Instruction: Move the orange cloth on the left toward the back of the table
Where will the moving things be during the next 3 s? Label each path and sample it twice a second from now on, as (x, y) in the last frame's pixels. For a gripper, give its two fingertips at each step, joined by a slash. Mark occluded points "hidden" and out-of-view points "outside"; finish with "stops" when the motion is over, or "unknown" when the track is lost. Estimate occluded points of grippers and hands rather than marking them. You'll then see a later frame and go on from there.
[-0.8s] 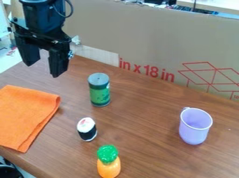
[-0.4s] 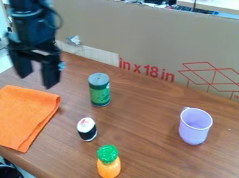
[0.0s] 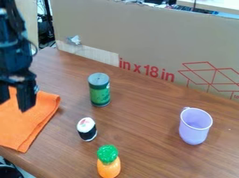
orange cloth: (19, 116) (19, 116) (18, 115) (21, 99) (28, 77) (33, 71) (39, 72)
black robot gripper: (1, 103)/(25, 110) (0, 116)/(21, 124) (0, 126)/(15, 134) (3, 110)/(18, 115) (11, 86)/(29, 89) (17, 79)/(34, 82) (25, 75)/(44, 79)

